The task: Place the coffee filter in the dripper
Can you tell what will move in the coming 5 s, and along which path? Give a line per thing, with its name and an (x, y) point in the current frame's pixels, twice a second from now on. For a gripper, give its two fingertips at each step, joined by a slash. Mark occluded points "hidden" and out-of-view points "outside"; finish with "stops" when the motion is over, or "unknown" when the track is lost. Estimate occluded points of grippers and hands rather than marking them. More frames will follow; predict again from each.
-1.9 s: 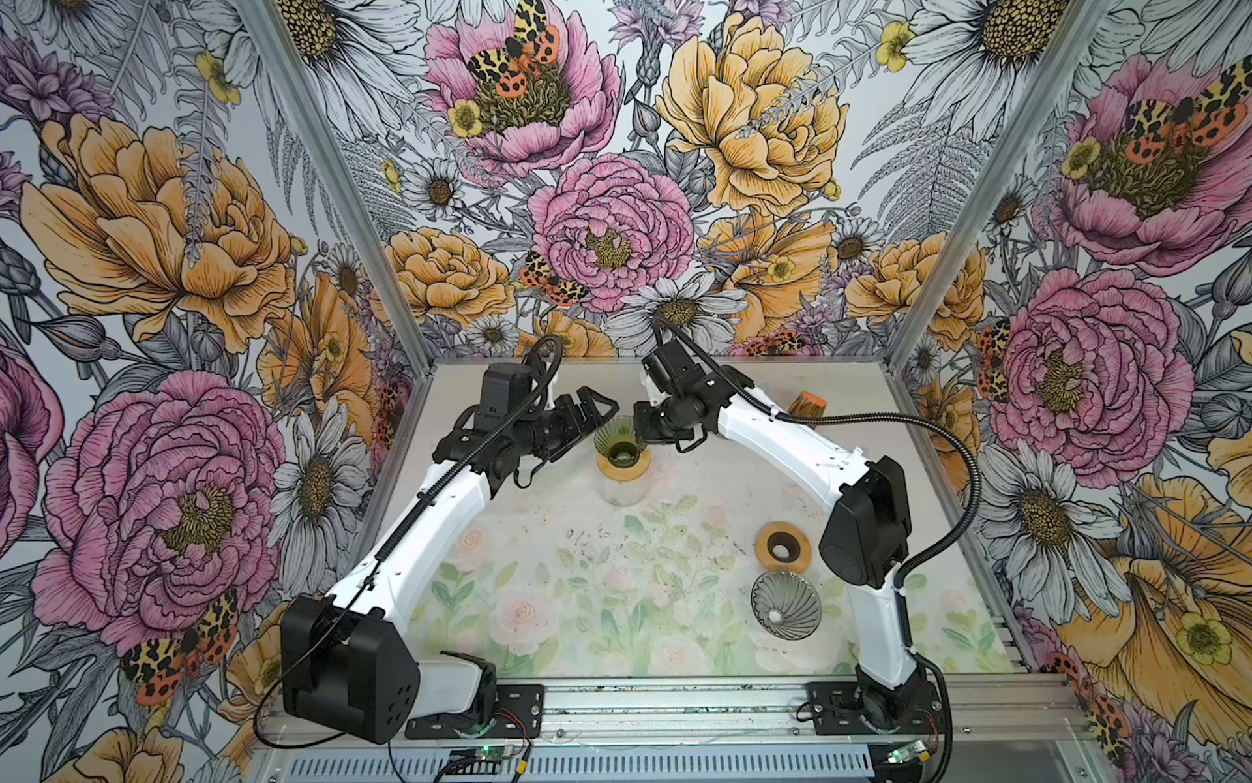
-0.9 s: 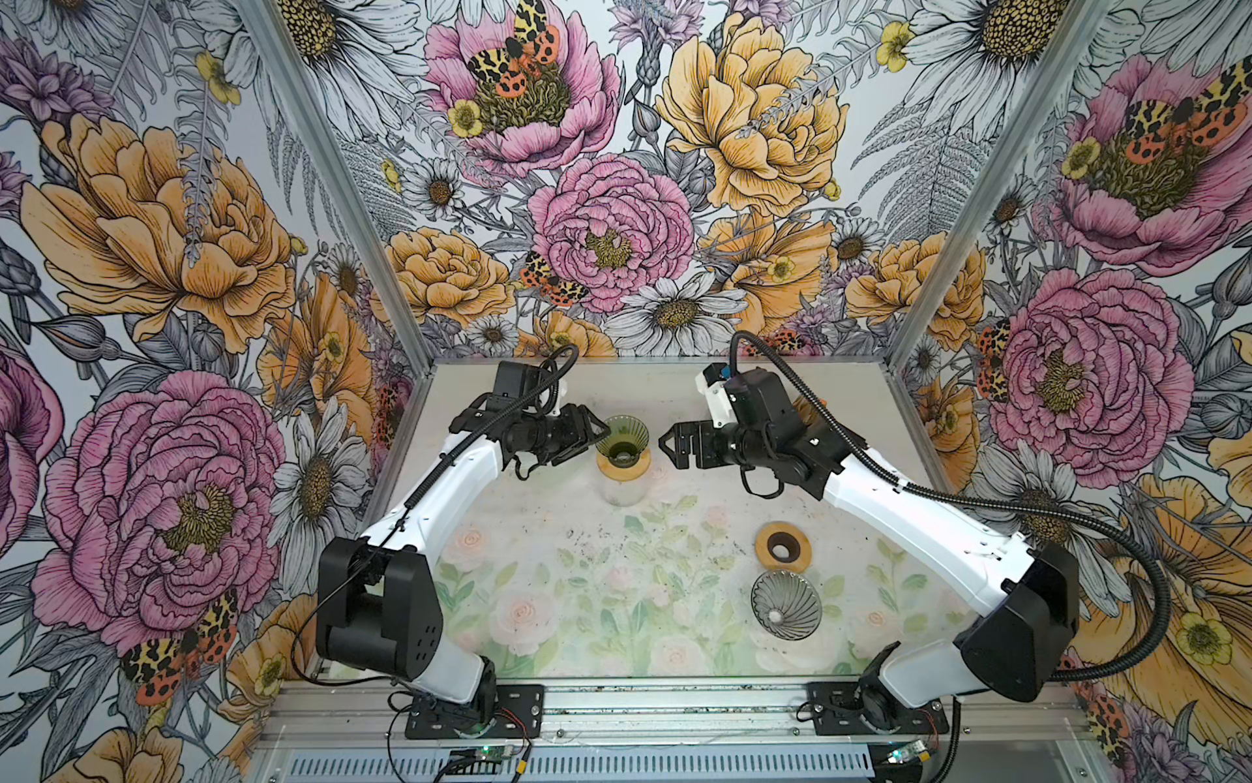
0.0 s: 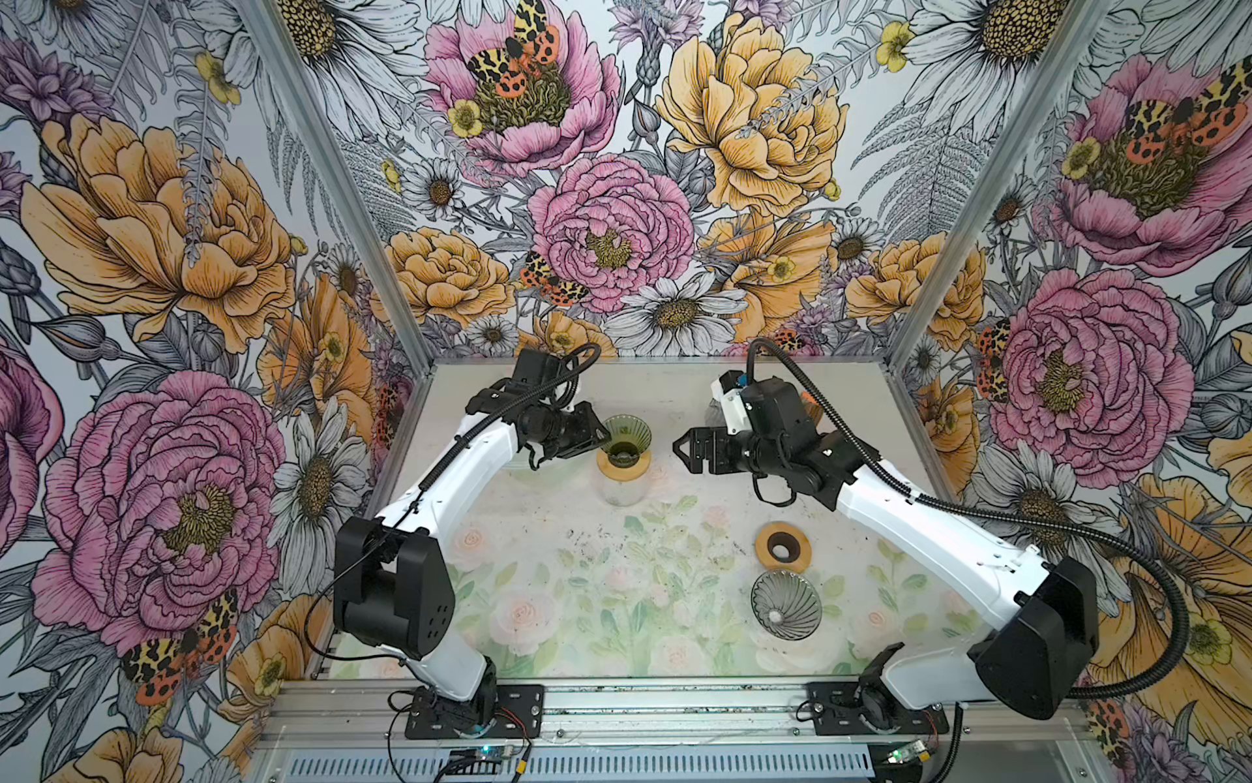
robot's left gripper: (599, 444)/(611, 438) (601, 445)/(608, 442) (602, 444)/(606, 442) (601, 446)/(607, 443) (600, 445)/(605, 443) (597, 445)/(604, 441) (587, 441)/(608, 432) (614, 441)/(661, 437) (654, 441)/(699, 443) (675, 442)/(716, 447) (679, 434)/(721, 438)
robot's right gripper: (675, 447)/(717, 444) (676, 447)/(718, 445) (677, 450)/(718, 447) (679, 450)/(720, 448) (680, 449)/(721, 447) (680, 449)/(721, 447) (691, 444)/(732, 444) (747, 430)/(785, 437) (802, 415)/(819, 420) (809, 404)/(819, 408) (806, 400)/(814, 402)

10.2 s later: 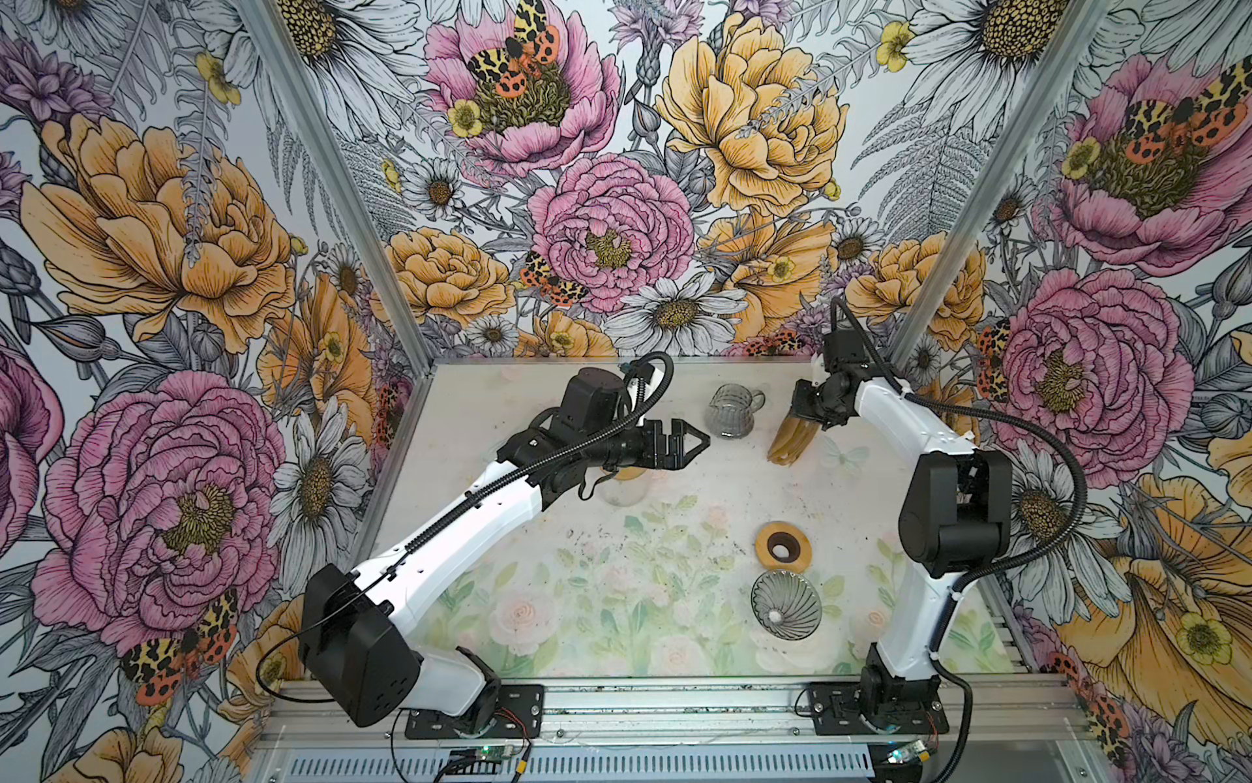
brown paper coffee filter: (788, 431) (783, 427) (756, 431) (701, 429) (653, 437) (636, 438) (631, 435) stops
robot's left gripper: (666, 439)/(708, 441) (668, 440)/(710, 443) (664, 441)/(710, 445) (626, 419)/(675, 418) (589, 422)/(636, 416) (582, 428)/(629, 422) (585, 429)/(632, 422) (591, 407)/(631, 408) (604, 409)/(627, 413) (616, 415)/(625, 417) (618, 421)/(625, 422)
robot's right gripper: (799, 411)/(800, 412) (794, 409)/(796, 409) (767, 411)/(768, 411) (712, 397)/(713, 397) (657, 413)/(659, 413) (646, 419)/(652, 418) (649, 414)/(665, 413) (687, 435)/(713, 432) (702, 434)/(743, 427) (698, 419)/(739, 411) (700, 418)/(739, 410)

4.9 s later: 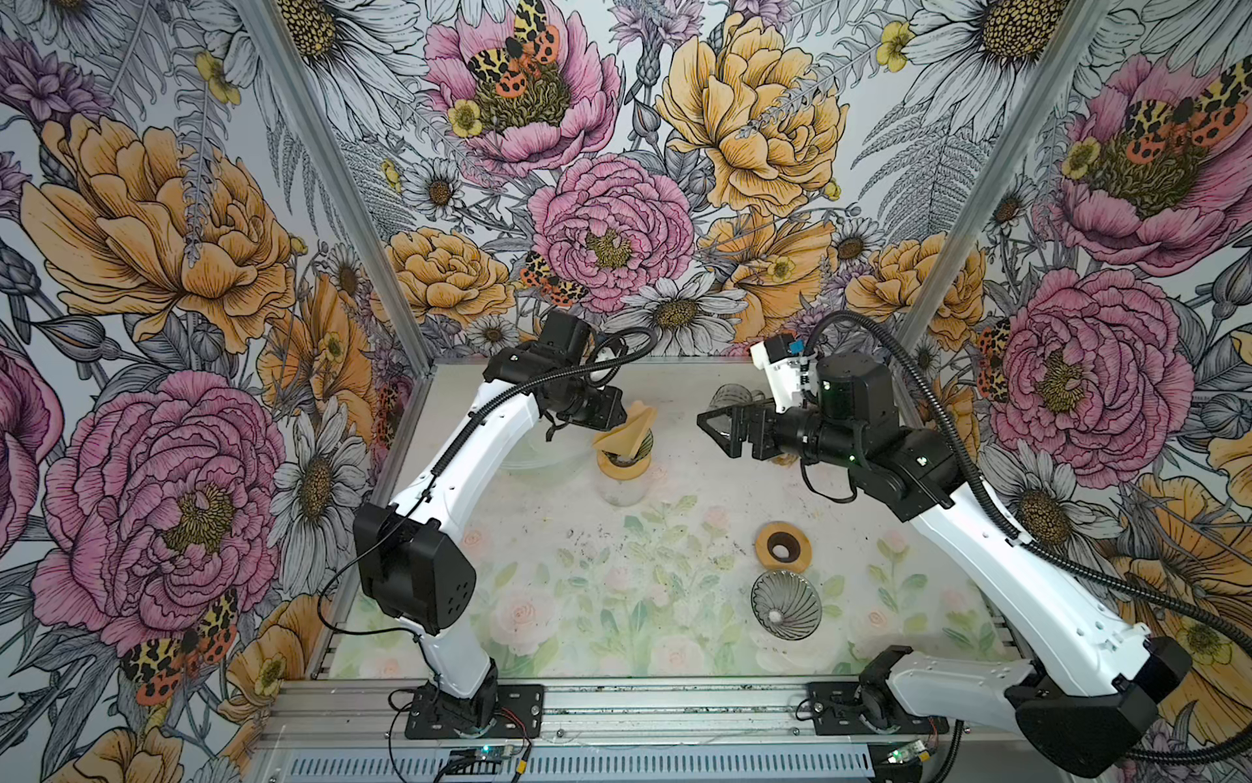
robot's left gripper: (619, 418)/(625, 419) (624, 427)/(634, 429) (624, 436)/(639, 440) (625, 441)/(638, 444) (628, 440)/(636, 442) (627, 446)/(636, 448) (624, 447)/(634, 450) (622, 446)/(635, 448) (622, 439)/(636, 440) (625, 439)/(631, 439) (627, 428)/(631, 428)
robot's right gripper: (700, 419)/(739, 411) (702, 417)/(741, 410) (705, 419)/(745, 413) (707, 423)/(746, 417) (707, 424)/(745, 418) (706, 426)/(742, 421) (705, 432)/(741, 428) (705, 435)/(741, 431) (701, 433)/(737, 431) (699, 433)/(730, 432) (680, 422)/(710, 426)

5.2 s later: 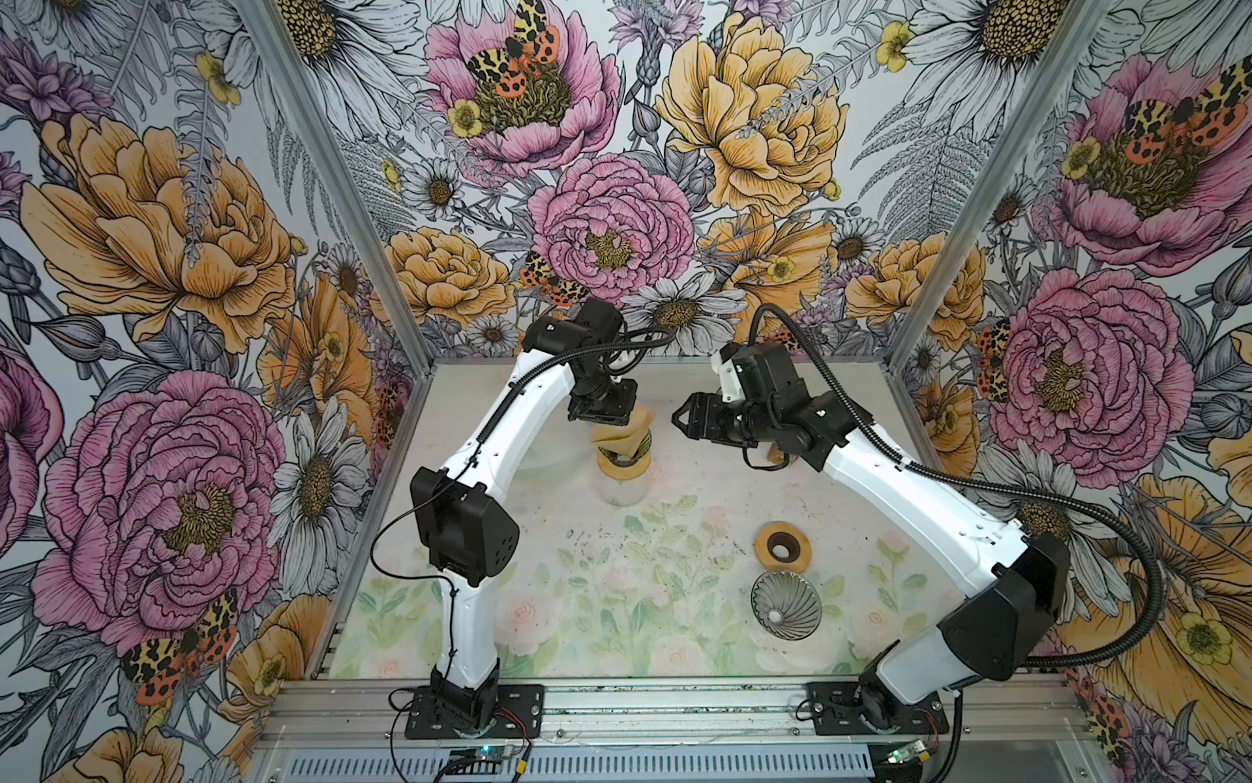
robot's left gripper: (622, 422)/(627, 422) (587, 405)/(609, 405) (592, 416)/(617, 416) (589, 426)/(614, 426) (587, 430)/(612, 430) (585, 436)/(609, 435) (589, 446)/(610, 444) (591, 443)/(611, 441) (594, 439)/(616, 435) (582, 427)/(604, 421) (586, 430)/(606, 426)
robot's right gripper: (673, 419)/(704, 425) (642, 412)/(676, 422) (636, 419)/(670, 429) (641, 433)/(672, 441) (648, 442)/(679, 448) (646, 436)/(674, 439) (642, 422)/(669, 422) (639, 423)/(666, 422) (639, 437)/(666, 435) stops

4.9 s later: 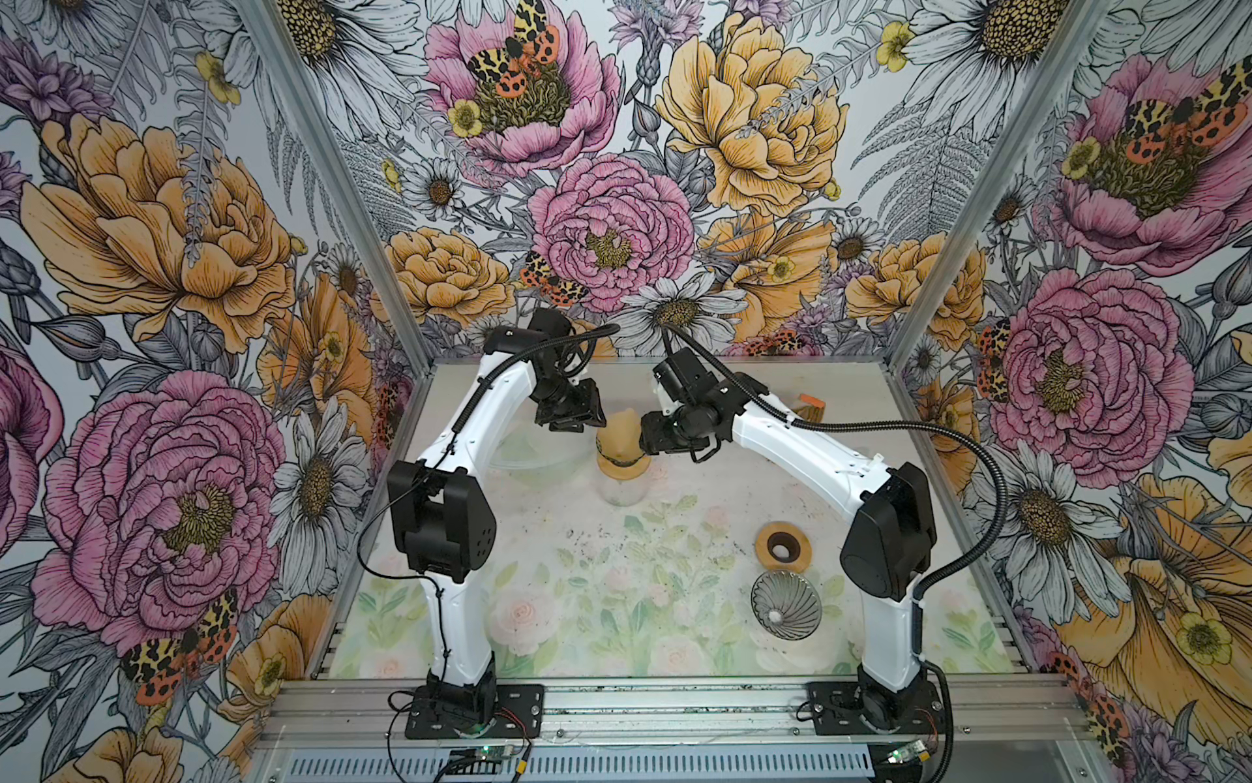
robot's left gripper: (585, 429)/(606, 425) (590, 435)/(606, 432) (592, 435)/(608, 433) (597, 439)/(609, 437) stops
robot's right gripper: (641, 444)/(669, 442) (641, 444)/(669, 442) (641, 444)/(669, 441) (641, 443)/(668, 441) (634, 430)/(660, 429) (639, 430)/(649, 430) (625, 428)/(635, 428) (622, 437)/(639, 436) stops

